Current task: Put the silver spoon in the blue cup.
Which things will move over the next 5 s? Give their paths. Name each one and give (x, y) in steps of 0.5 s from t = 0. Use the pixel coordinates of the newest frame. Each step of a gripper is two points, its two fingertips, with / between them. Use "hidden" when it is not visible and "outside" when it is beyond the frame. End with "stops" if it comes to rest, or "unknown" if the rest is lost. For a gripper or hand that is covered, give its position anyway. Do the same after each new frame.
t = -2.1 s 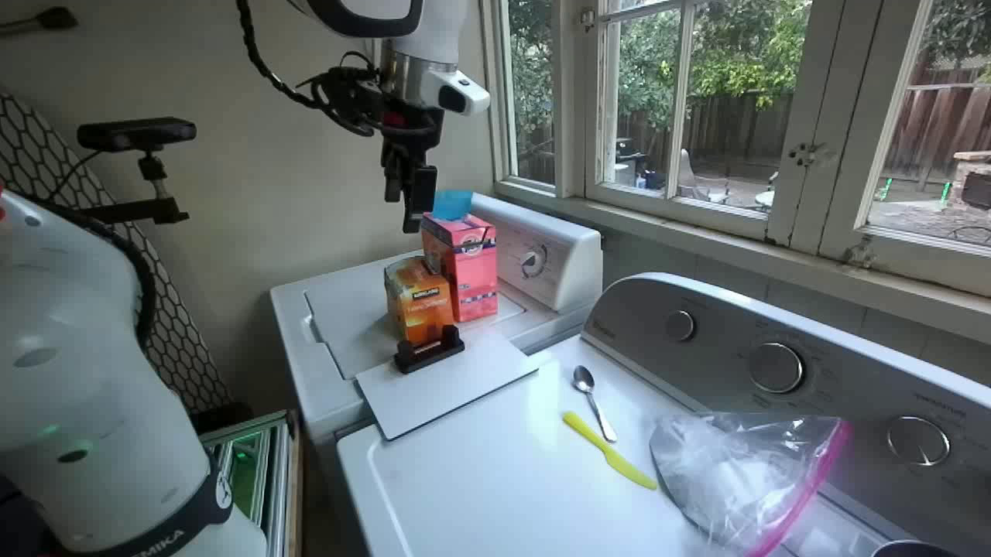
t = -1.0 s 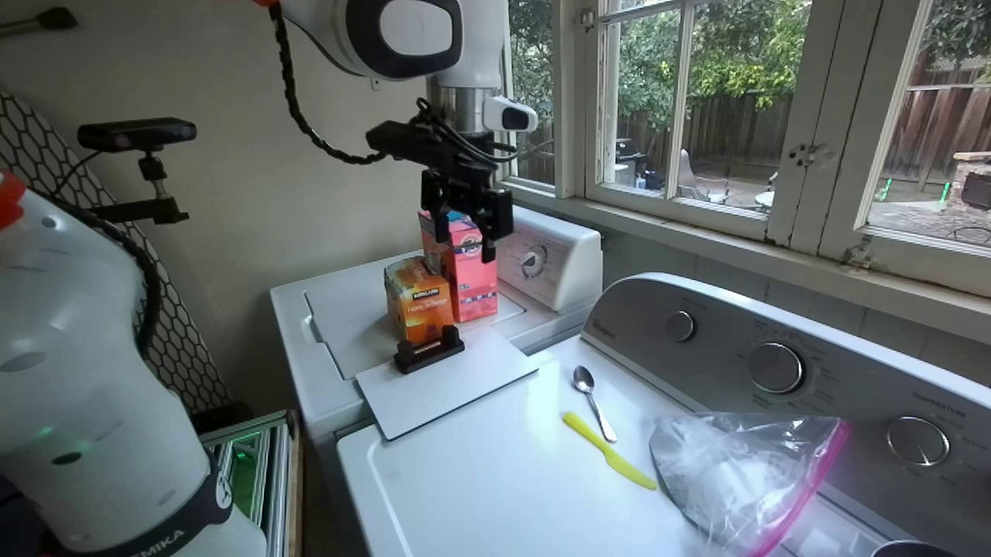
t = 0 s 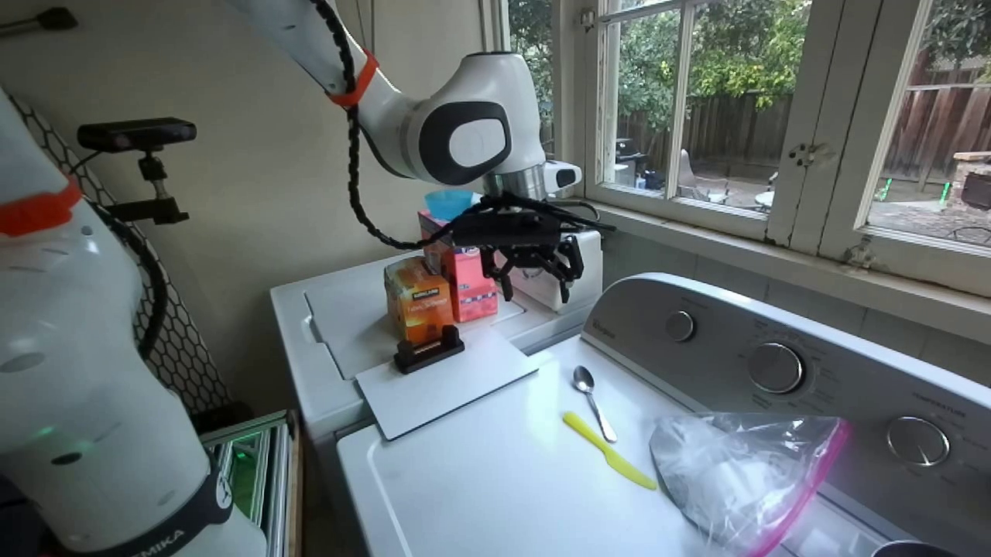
silver spoon: (593, 402) (593, 402) (593, 402) (593, 402) (593, 402) (593, 402) (594, 403) (597, 405) (607, 400) (625, 391) (643, 381)
gripper: (563, 299)/(511, 298) (578, 312)/(524, 317) (591, 339)/(538, 351) (598, 354)/(550, 372) (608, 367)/(562, 385) (611, 366)/(566, 385) (623, 389)/(577, 406) (618, 396)/(589, 406) (615, 399)/(589, 408) (596, 406)/(591, 408) (637, 393)/(633, 395)

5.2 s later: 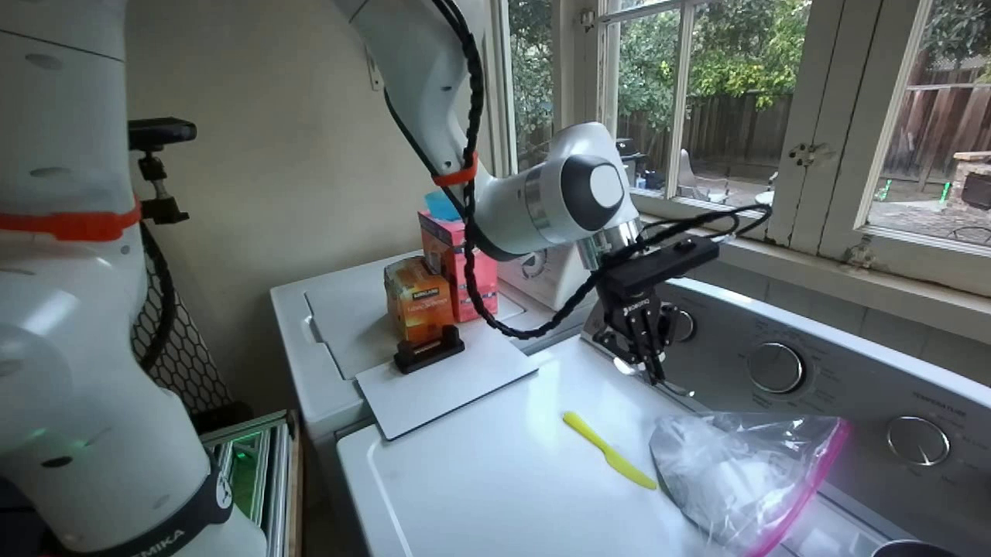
silver spoon: (650, 378) (660, 382) (663, 395) (682, 417) (714, 450) hidden hidden hidden hidden hidden (963, 424)
gripper: (656, 379)/(651, 382) (672, 387)/(665, 389) (669, 390)/(662, 392) (702, 427)/(694, 428) (732, 458)/(721, 460) (779, 507)/(766, 508) outside outside outside outside outside

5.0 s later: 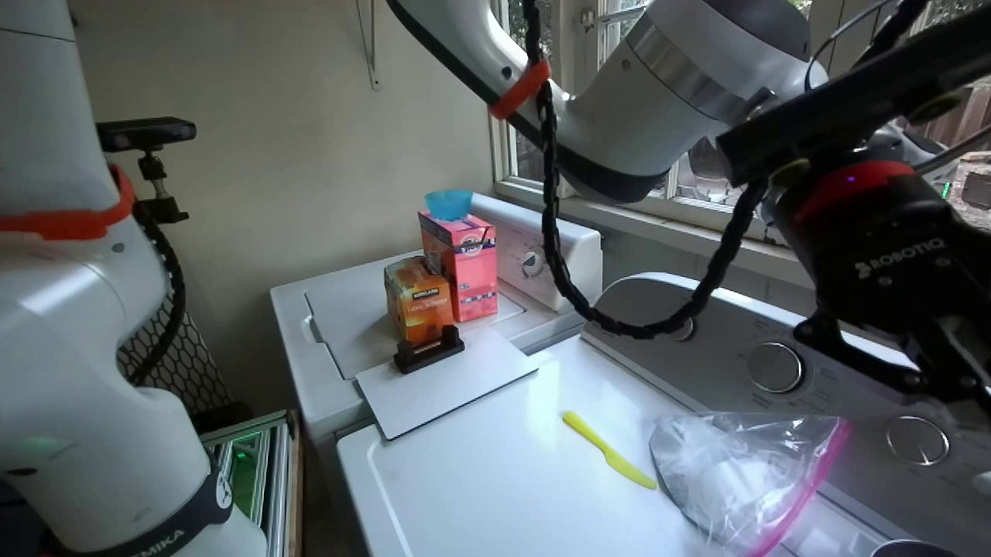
silver spoon: (963, 424) (953, 438) (943, 451) (932, 467) (900, 510) hidden hidden hidden hidden hidden hidden

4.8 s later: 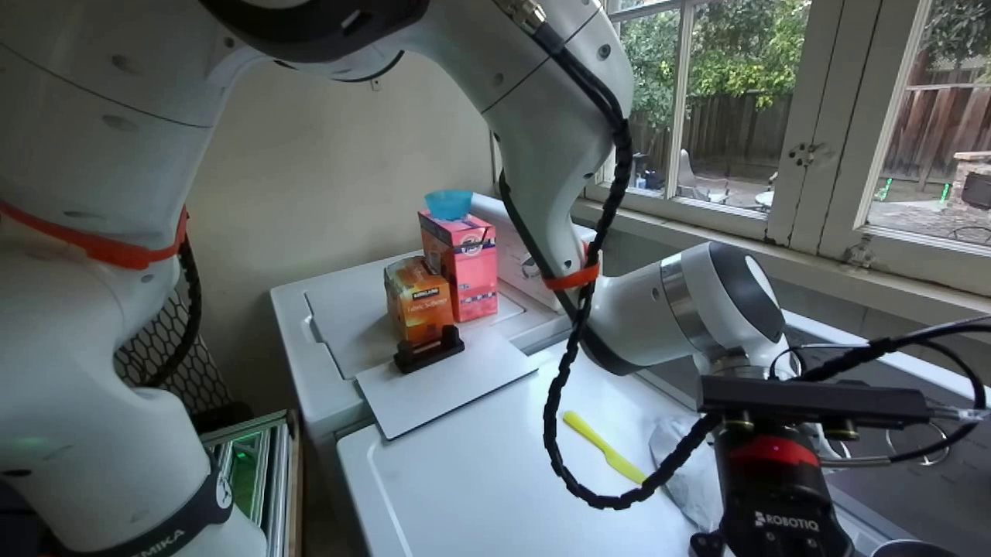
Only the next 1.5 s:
gripper: outside outside outside (800, 511)/(664, 441)

